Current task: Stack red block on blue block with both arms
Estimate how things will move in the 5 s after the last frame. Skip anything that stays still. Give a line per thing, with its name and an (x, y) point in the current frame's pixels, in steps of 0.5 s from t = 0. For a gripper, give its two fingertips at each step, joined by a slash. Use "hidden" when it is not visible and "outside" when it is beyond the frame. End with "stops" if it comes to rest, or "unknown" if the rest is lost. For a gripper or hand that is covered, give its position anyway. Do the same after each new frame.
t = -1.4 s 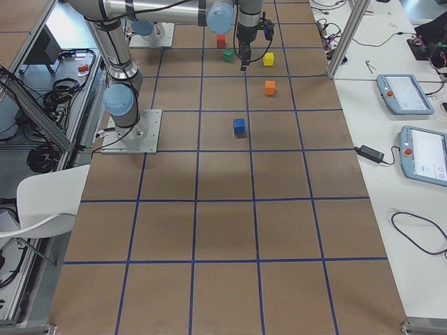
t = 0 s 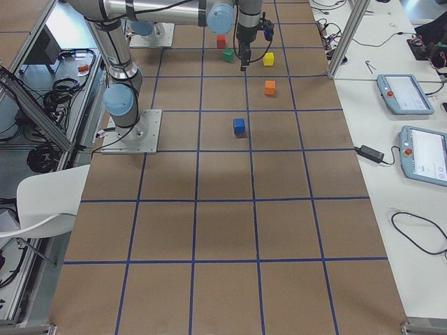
red block: (221, 41) (221, 41) (221, 41) (221, 41) (221, 41) (222, 39) (225, 36) (230, 44) (236, 55) (242, 67) (247, 74)
robot's left gripper: outside outside (228, 13)/(227, 22) (222, 27)/(221, 36) (221, 33)/(221, 41) (223, 37)/(223, 43) (227, 31)/(227, 36) (232, 35)/(233, 41) (238, 51)/(239, 56) (244, 65)/(245, 71) (249, 67)/(250, 74)

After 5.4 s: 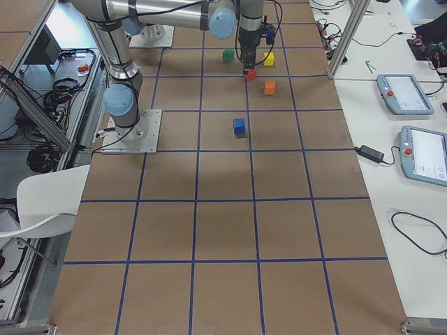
red block: (250, 73) (250, 73) (250, 73) (250, 73) (250, 73) (250, 73) (250, 73) (250, 73) (252, 69) (254, 62) (255, 77)
robot's left gripper: (253, 57)/(253, 67) (253, 34)/(253, 44) (248, 1)/(247, 10) outside outside outside stops
robot's right gripper: (243, 60)/(245, 73) (243, 60)/(245, 74) (252, 61)/(254, 74) (251, 58)/(256, 69) (246, 58)/(252, 69) (246, 61)/(252, 72) (245, 65)/(252, 76) (245, 66)/(251, 77) (247, 67)/(251, 74) (251, 58)/(254, 65) (254, 71)/(255, 80)

